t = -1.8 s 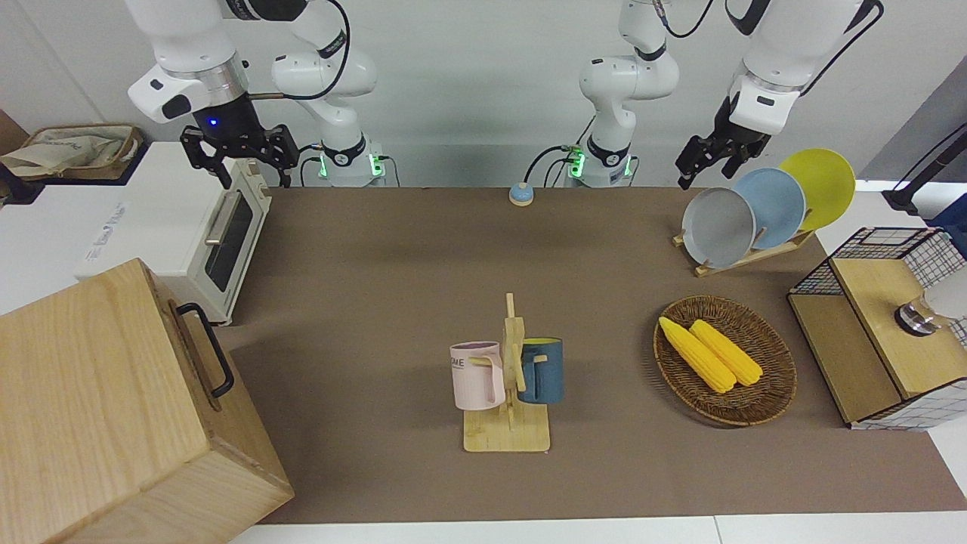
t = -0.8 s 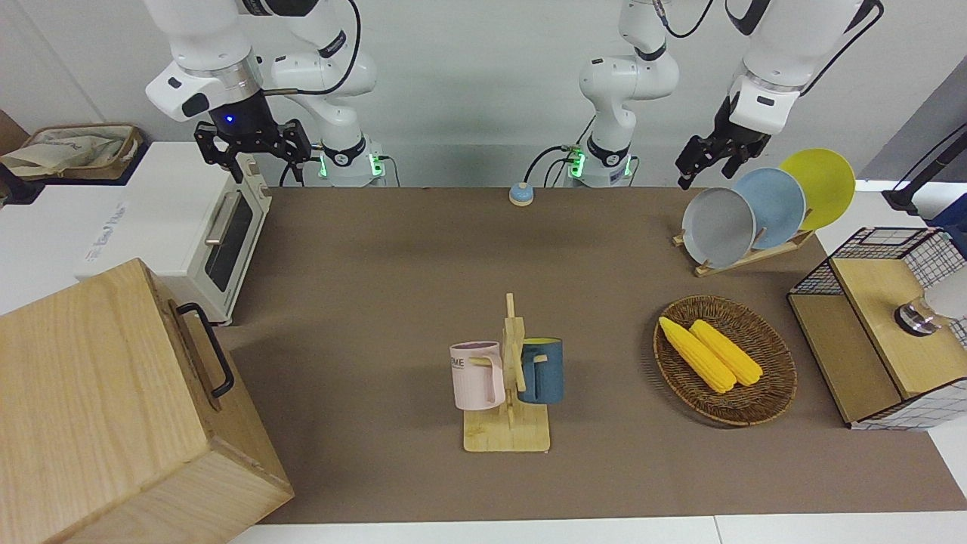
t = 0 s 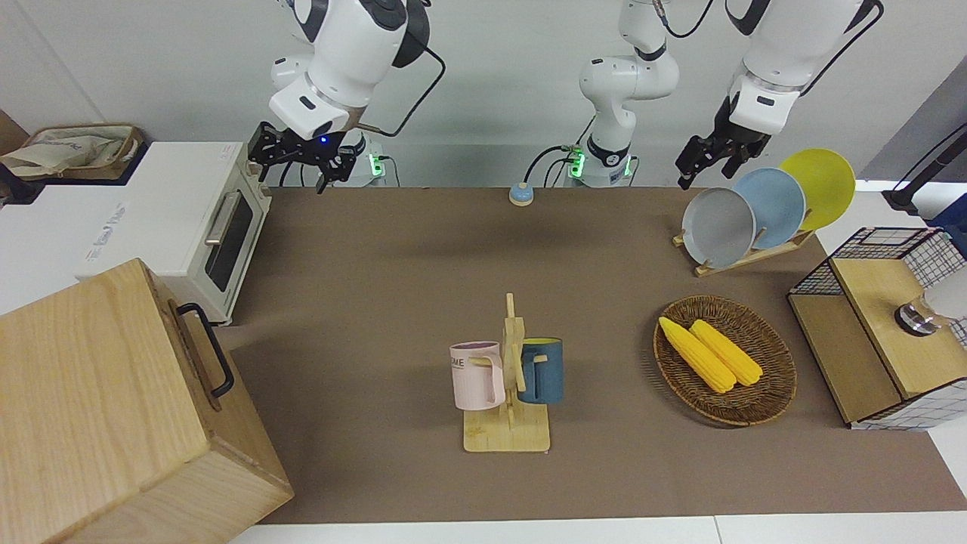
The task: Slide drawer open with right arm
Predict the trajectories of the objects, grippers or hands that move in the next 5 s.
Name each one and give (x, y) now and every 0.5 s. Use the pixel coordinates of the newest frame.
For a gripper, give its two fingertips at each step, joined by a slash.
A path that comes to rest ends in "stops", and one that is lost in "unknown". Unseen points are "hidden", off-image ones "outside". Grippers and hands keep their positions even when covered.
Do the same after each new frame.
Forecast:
robot's right gripper: (263, 178)/(317, 189) (269, 191)/(311, 208) (273, 211)/(305, 229) (265, 236)/(294, 259) (233, 260)/(265, 285) (217, 288)/(250, 312) (187, 302)/(220, 325) (190, 311)/(217, 329) (186, 320)/(208, 333) (192, 328)/(199, 333) (197, 327)/(204, 331)

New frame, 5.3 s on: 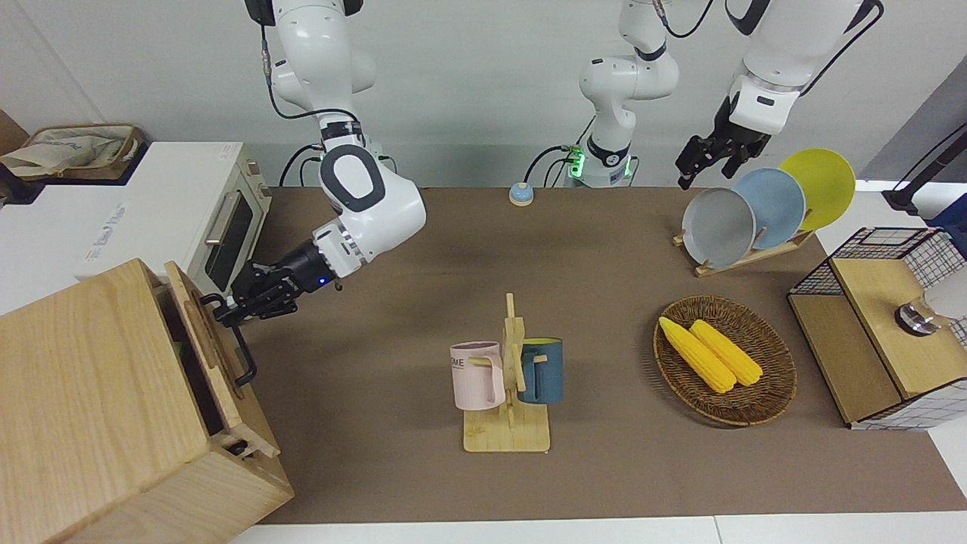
wooden drawer with black handle: (133, 399) (183, 375) (224, 354) (255, 338) (272, 329) stops
small green box: hidden (213, 341) (254, 320) (288, 301) (305, 292) stops
robot's right gripper: (217, 317)/(223, 321) (265, 293)/(270, 298) (306, 273)/(311, 278) (341, 254)/(345, 258) (356, 244)/(360, 248) (358, 243)/(362, 247) (370, 225)/(378, 235) (367, 203)/(389, 233) (384, 200)/(405, 228) (395, 195)/(421, 218) (389, 179)/(431, 195)

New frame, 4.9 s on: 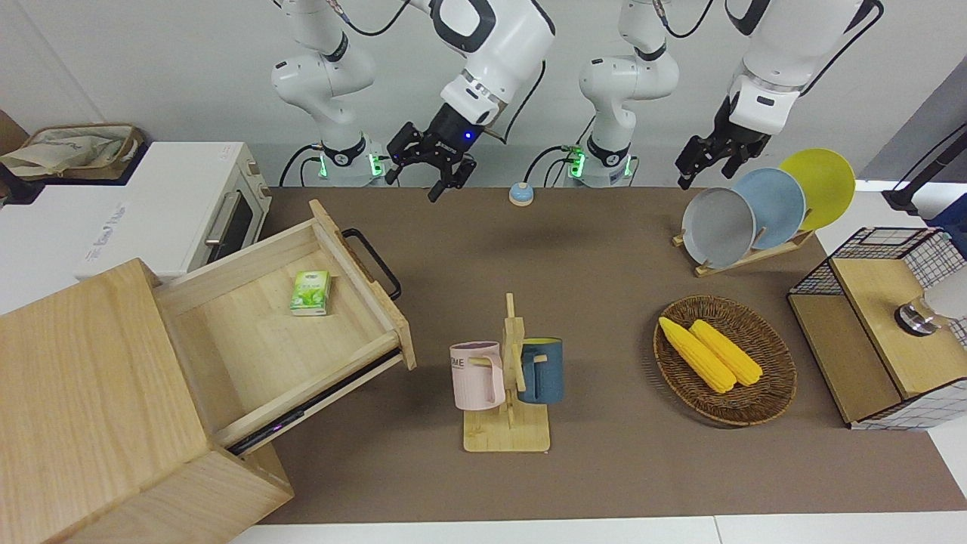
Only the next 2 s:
robot's right gripper: (390, 182)/(430, 199) (355, 167)/(407, 173) (300, 167)/(353, 169) (262, 172)/(314, 175) (256, 175)/(307, 179)

